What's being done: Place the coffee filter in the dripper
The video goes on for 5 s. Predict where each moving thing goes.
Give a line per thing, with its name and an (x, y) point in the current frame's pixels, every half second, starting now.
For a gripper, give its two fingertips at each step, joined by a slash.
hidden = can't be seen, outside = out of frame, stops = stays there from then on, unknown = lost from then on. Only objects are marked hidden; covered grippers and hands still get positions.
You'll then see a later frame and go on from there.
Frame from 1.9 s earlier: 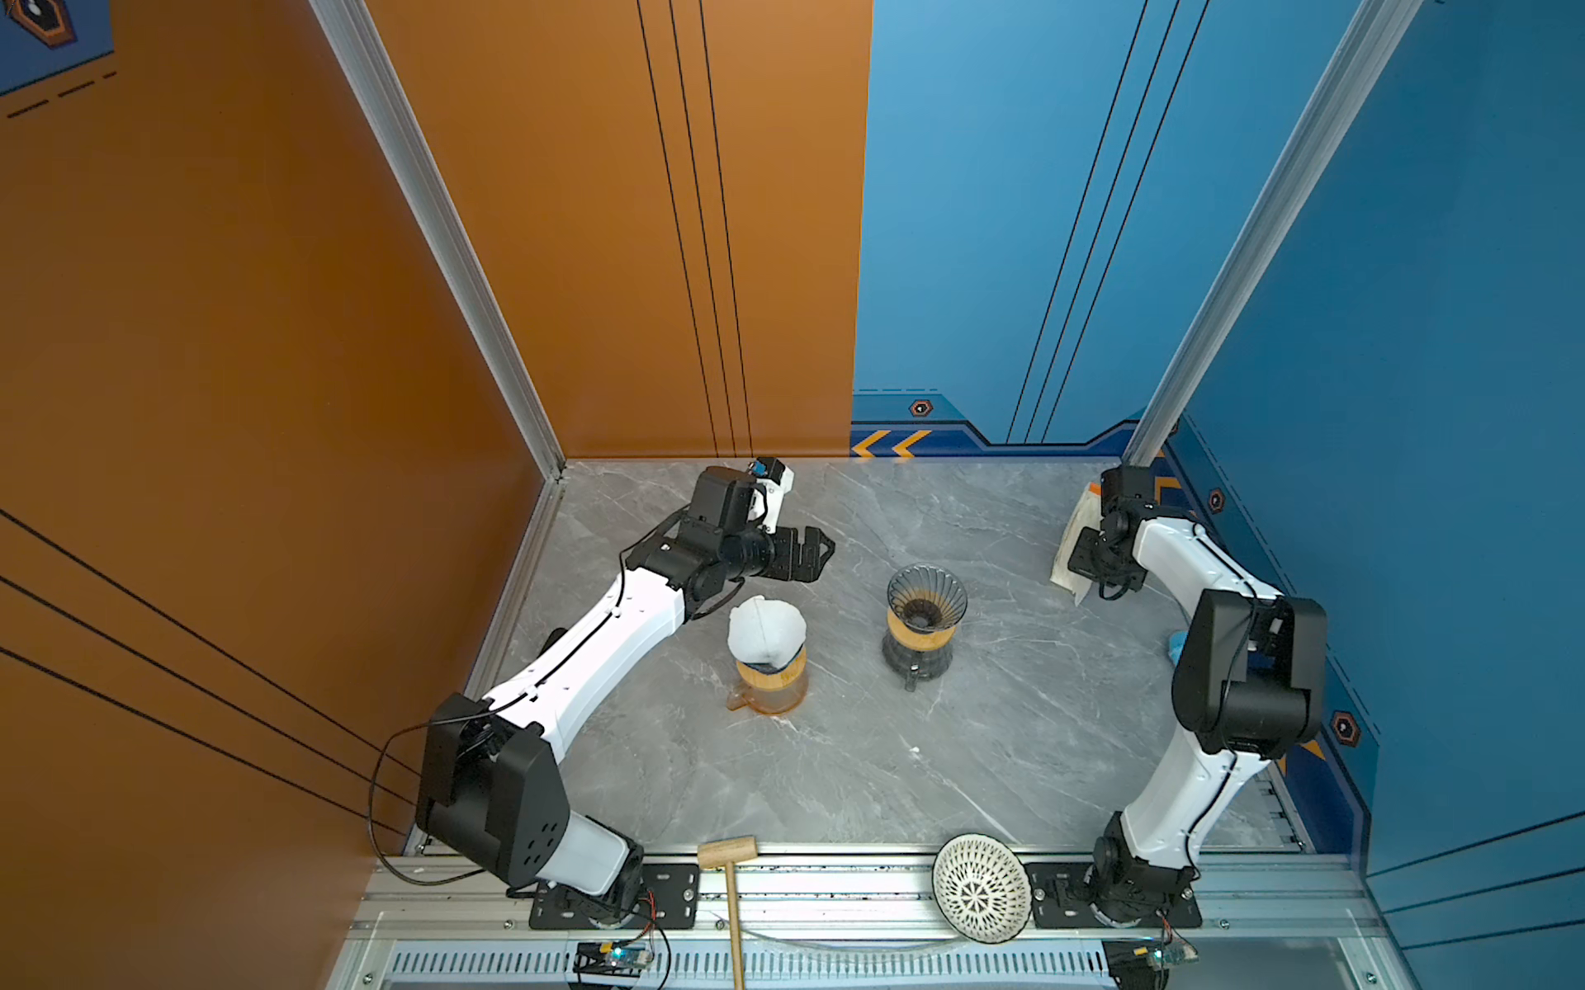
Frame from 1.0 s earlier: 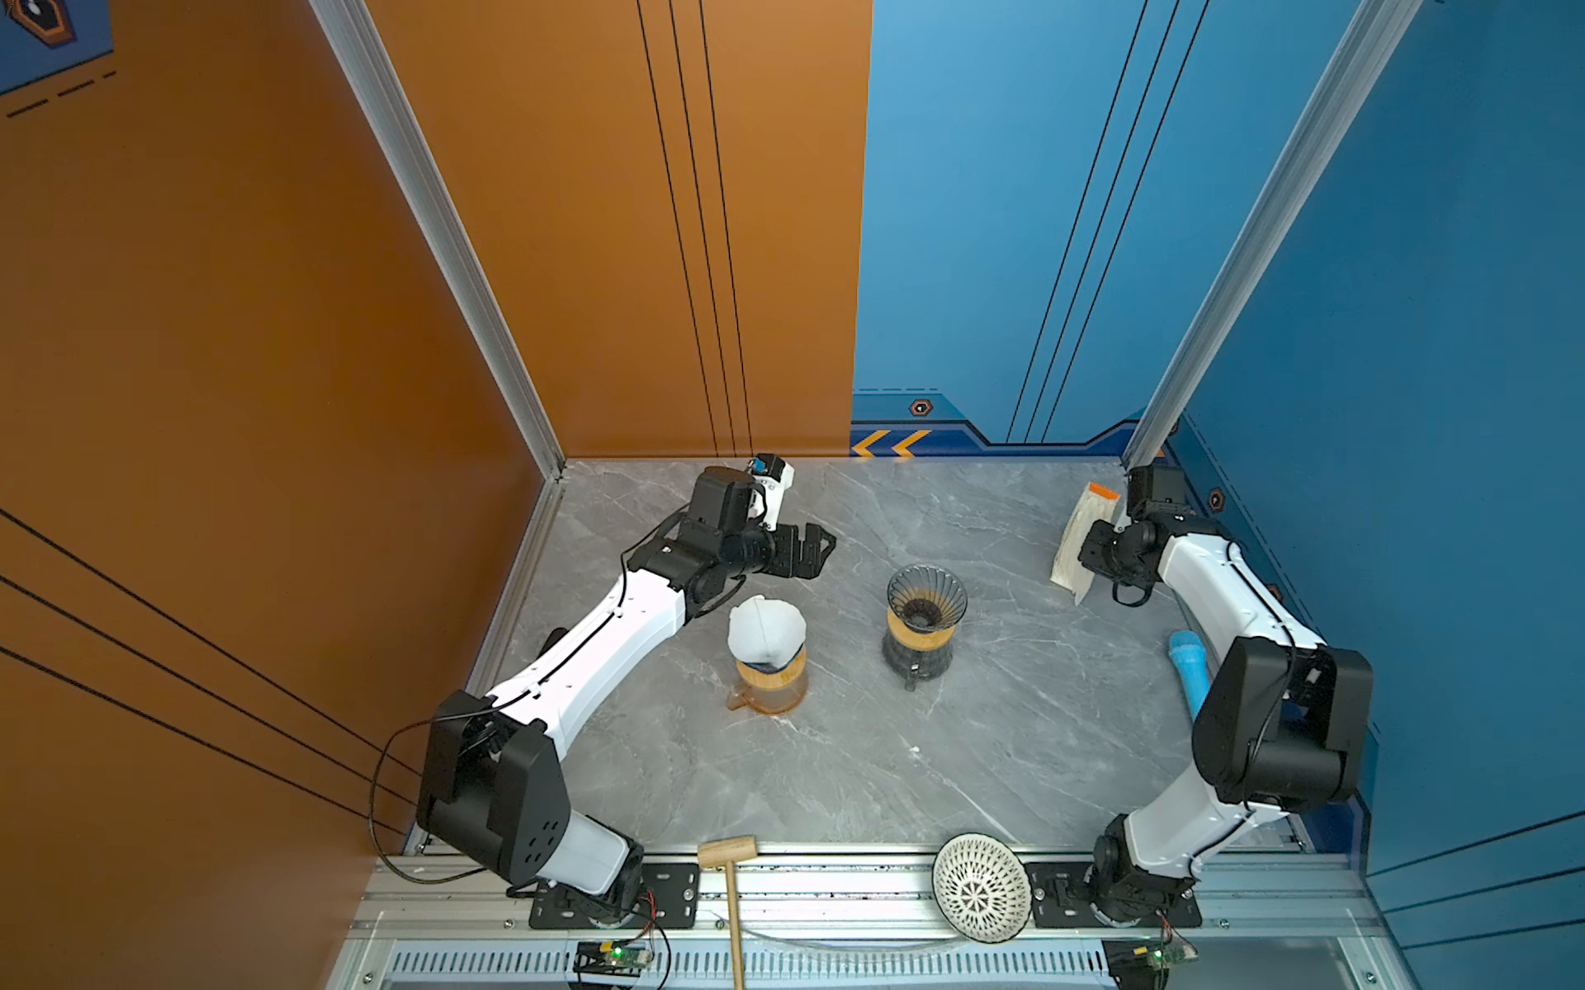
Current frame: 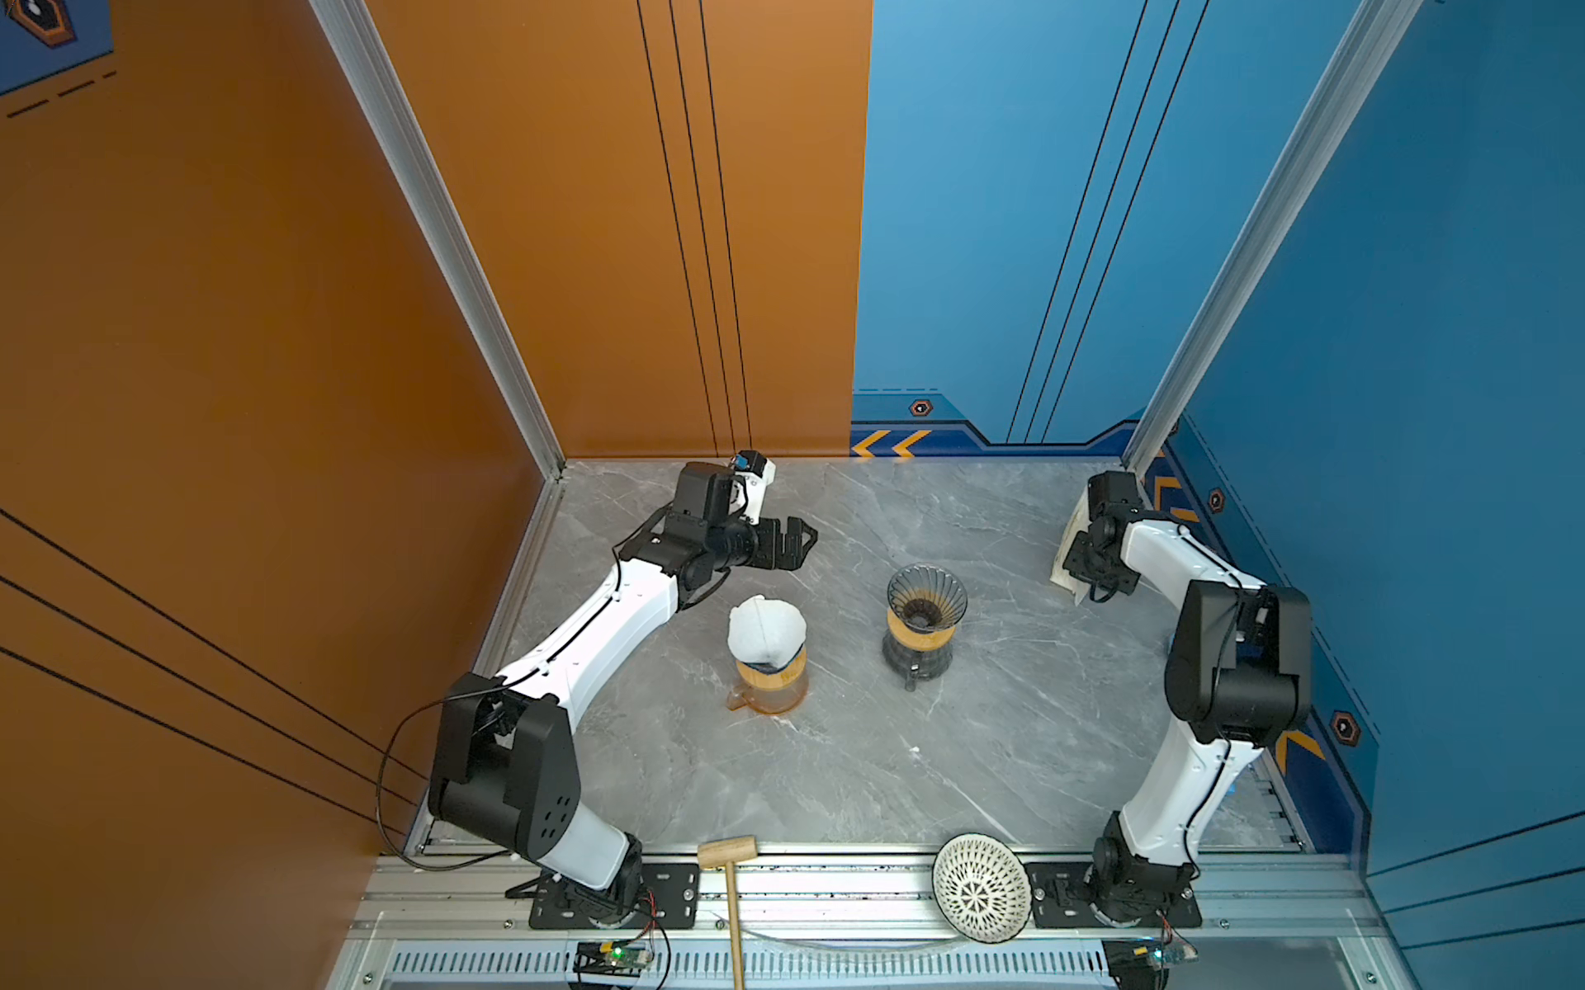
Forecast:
white paper coffee filter: (1085, 572) (1085, 572) (1085, 572) (1083, 576) (1082, 585) (1084, 584) (1086, 580) (1052, 578) (1000, 576) (950, 575) (938, 580)
robot's left gripper: (763, 525)/(813, 532) (765, 529)/(815, 536) (766, 530)/(815, 536) (768, 530)/(817, 536) (772, 528)/(821, 535) (776, 527)/(825, 535) (784, 528)/(834, 537) (785, 512)/(837, 526) (787, 521)/(840, 539) (805, 537)/(857, 559) (823, 529)/(874, 547)
robot's right gripper: (1091, 573)/(1103, 578) (1095, 571)/(1099, 573) (1097, 571)/(1097, 571) (1092, 575)/(1093, 575) (1091, 589)/(1095, 590) (1092, 582)/(1093, 583) (1101, 576)/(1102, 577) (1090, 586)/(1090, 586) (1016, 563)/(1017, 563) (959, 569)/(959, 569) (946, 581)/(947, 581)

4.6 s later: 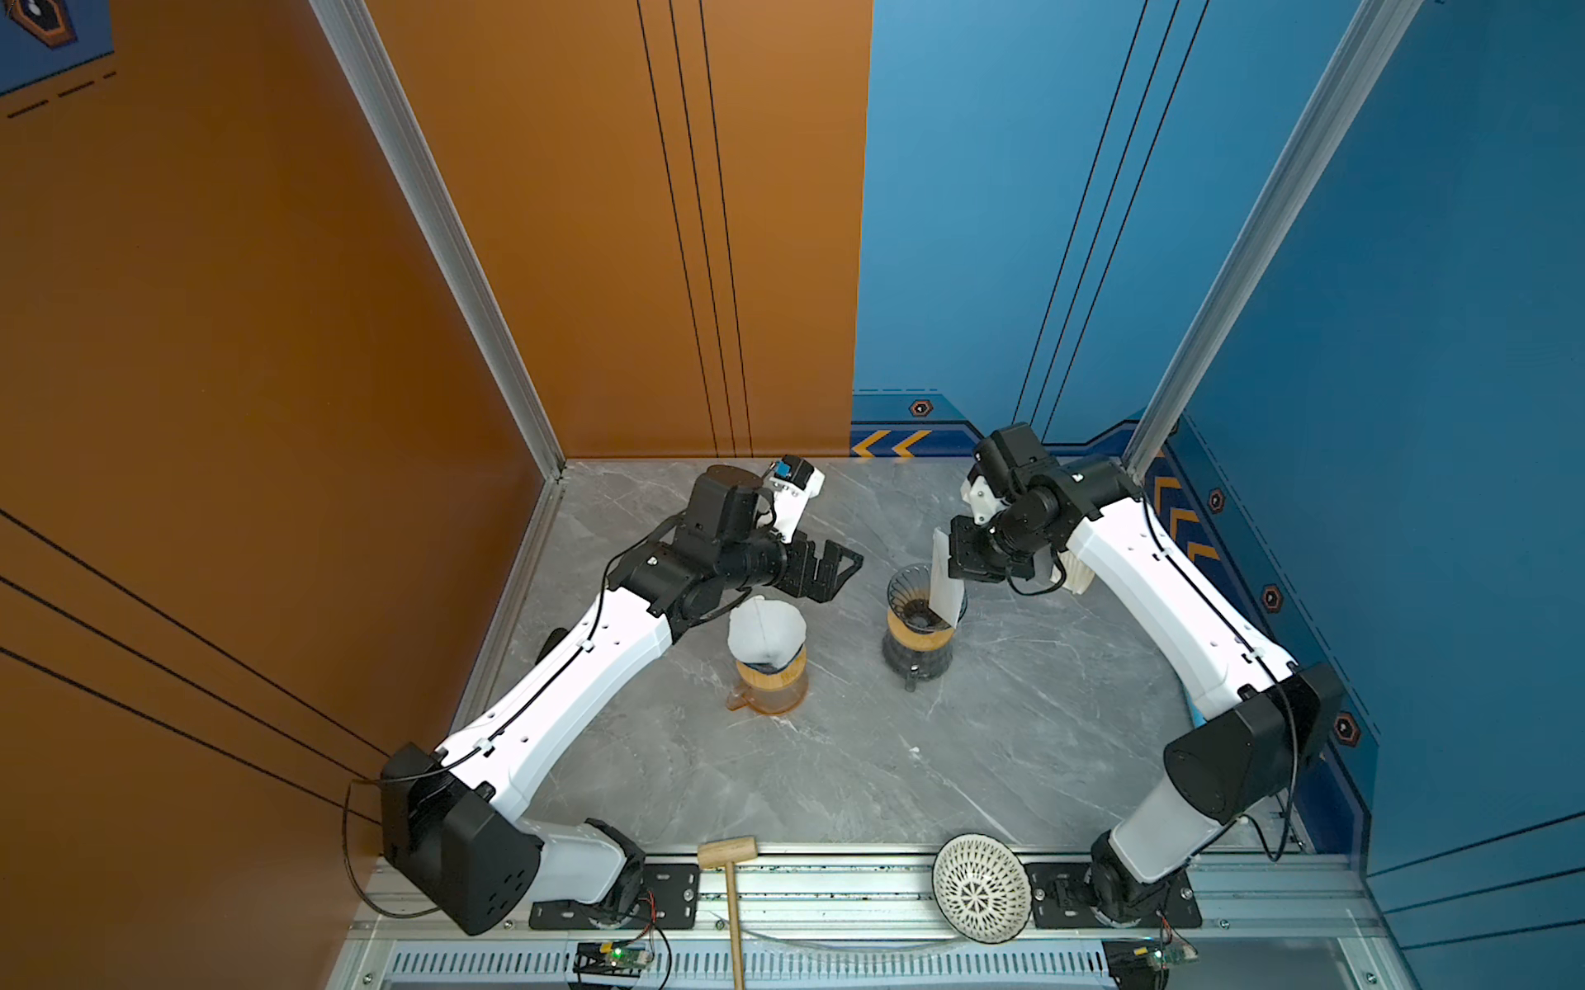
robot's left gripper: (811, 536)/(862, 558) (830, 530)/(881, 547) (861, 540)/(910, 553) (887, 553)/(926, 561) (886, 566)/(916, 572) (888, 573)/(913, 578) stops
robot's right gripper: (953, 573)/(954, 573) (943, 588)/(944, 588) (934, 587)/(935, 587) (931, 588)/(932, 588) (933, 589)/(933, 589) (943, 584)/(948, 585) (957, 582)/(966, 584) (965, 584)/(977, 586) (960, 589)/(975, 591) (957, 595)/(973, 597) (952, 601)/(968, 602)

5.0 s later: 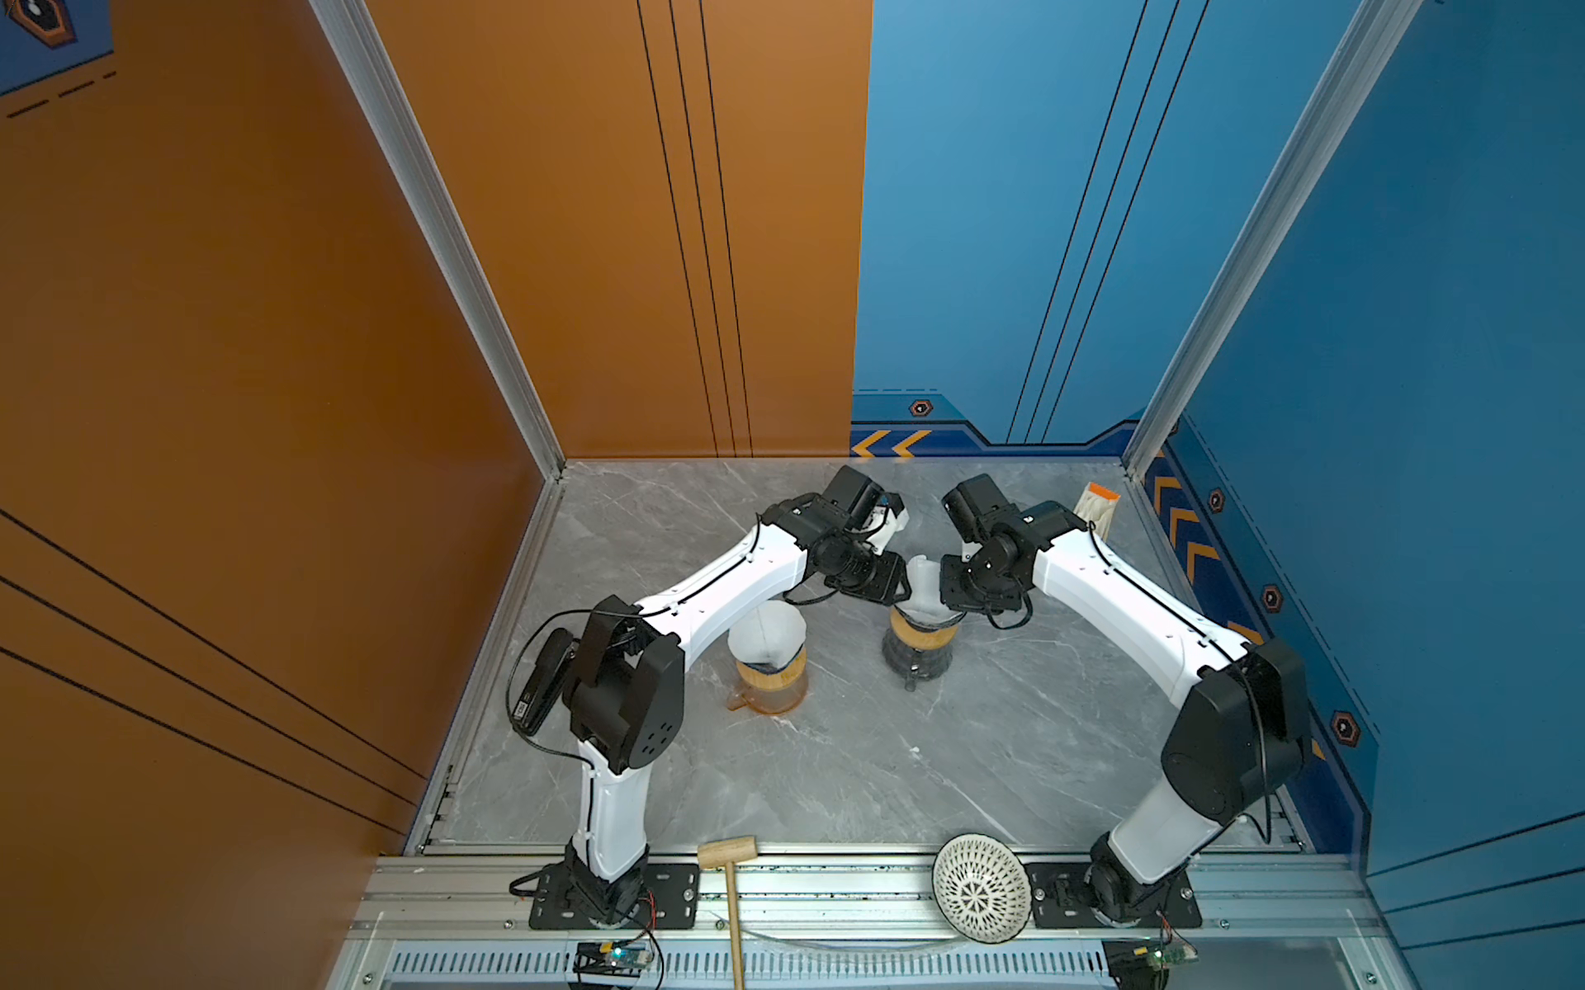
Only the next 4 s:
robot's left gripper: (891, 585)/(912, 590) (893, 573)/(921, 579) (877, 539)/(920, 552) (803, 533)/(865, 554) (666, 589)/(734, 595) (586, 632)/(653, 619) (598, 611)/(660, 603) (610, 600)/(669, 594) (605, 599)/(665, 592)
robot's right gripper: (952, 601)/(967, 603) (947, 596)/(967, 598) (958, 570)/(990, 574) (1000, 552)/(1059, 561) (1058, 562)/(1129, 583) (1072, 592)/(1138, 617) (1057, 600)/(1119, 618) (1048, 599)/(1109, 614) (1042, 583)/(1104, 596)

